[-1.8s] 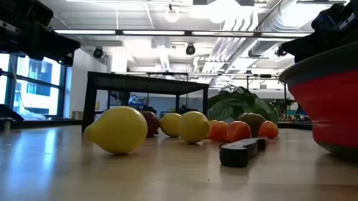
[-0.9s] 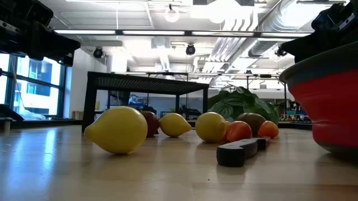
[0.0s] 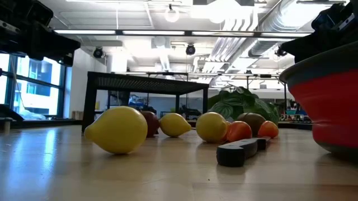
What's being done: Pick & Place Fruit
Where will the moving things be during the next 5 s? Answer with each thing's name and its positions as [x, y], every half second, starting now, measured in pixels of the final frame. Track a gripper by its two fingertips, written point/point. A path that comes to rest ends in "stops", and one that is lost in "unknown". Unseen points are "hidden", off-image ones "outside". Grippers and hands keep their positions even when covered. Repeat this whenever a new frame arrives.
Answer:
robot's left gripper: [78, 50]/[78, 50] [78, 50]/[78, 50] [78, 49]/[78, 49] [79, 47]/[79, 47] [81, 33]/[81, 33] [80, 33]/[80, 33] [82, 26]/[82, 26] [92, 34]/[92, 34] [95, 36]/[95, 35] [95, 40]/[95, 40] [95, 49]/[95, 49]
robot's right gripper: [282, 50]/[282, 50] [282, 50]/[282, 50] [282, 50]/[282, 50] [282, 48]/[282, 48] [280, 49]/[280, 49] [280, 48]/[280, 48] [278, 34]/[278, 34] [288, 4]/[288, 4] outside [281, 23]/[281, 23] [277, 43]/[277, 43]

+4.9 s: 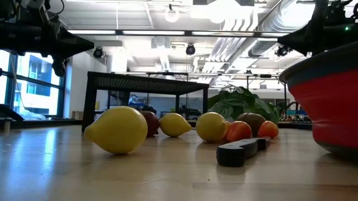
robot's left gripper: [95, 46]/[95, 46] [95, 49]/[95, 49] [95, 49]/[95, 49] [95, 52]/[95, 52] stops
robot's right gripper: [278, 41]/[278, 41] [276, 47]/[276, 47] [273, 35]/[273, 35] [264, 29]/[264, 29] [275, 21]/[275, 21] [299, 35]/[299, 35] [314, 42]/[314, 42] [315, 70]/[314, 70] [322, 62]/[297, 73] [323, 95]/[300, 99] [320, 106]/[303, 108]

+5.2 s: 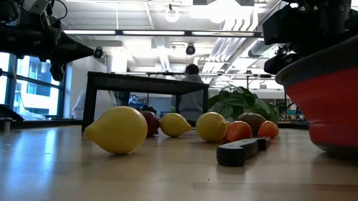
red collapsible colander: [336, 98] [332, 93] [326, 81] [274, 23] [236, 16] [227, 25] [221, 32] [220, 36] [219, 35] [216, 32] [208, 32]
robot's left gripper: [94, 54]/[94, 54] [94, 54]/[94, 54] [94, 54]/[94, 54] [94, 35]/[94, 35] [100, 12]/[100, 12] outside outside outside outside outside [181, 15]/[174, 17]
robot's right gripper: [320, 107]/[304, 109] [317, 104]/[313, 105] [308, 69]/[306, 70] [255, 24]/[255, 25] [237, 25]/[237, 26] [233, 32]/[233, 33] [236, 43]/[237, 44] [236, 44]/[236, 45] [236, 44]/[236, 45] [234, 46]/[234, 46] [228, 45]/[228, 45]

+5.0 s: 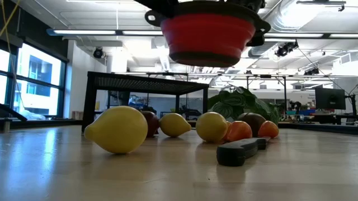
red collapsible colander: [208, 32] [207, 30] [206, 28] [206, 31] [208, 30] [205, 29] [203, 32] [202, 28] [190, 18] [164, 31] [160, 54]
robot's left gripper: [181, 15]/[174, 17] [180, 15]/[176, 16] [179, 16]/[176, 16] [180, 24]/[177, 25] [184, 20]/[182, 20] [185, 19]/[184, 19] [185, 20]/[184, 20] [184, 20]/[183, 20] outside [163, 22]/[163, 22] [167, 48]/[167, 48]
robot's right gripper: [228, 45]/[228, 45] [227, 41]/[227, 42] [225, 39]/[225, 39] [224, 39]/[224, 39] [222, 38]/[223, 39] [219, 35]/[221, 39] [218, 32]/[222, 41] outside/[232, 13] outside outside outside

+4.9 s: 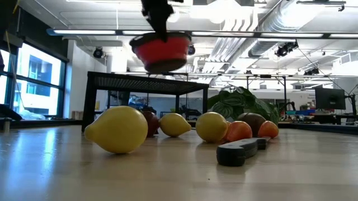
red collapsible colander: [161, 51] [160, 64] [162, 67] stops
robot's left gripper: [165, 43]/[166, 43] [165, 56]/[165, 56] [167, 57]/[167, 58] [164, 65]/[164, 66] [165, 66]/[165, 66] [167, 65]/[168, 67] [180, 44]/[181, 44] [193, 13]/[195, 12] outside outside outside
robot's right gripper: outside outside outside outside outside outside outside outside outside outside outside/[255, 2]

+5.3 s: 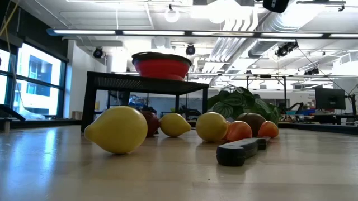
robot's right gripper: outside outside/[255, 4] outside/[254, 3] outside/[252, 1] outside outside outside outside outside outside outside

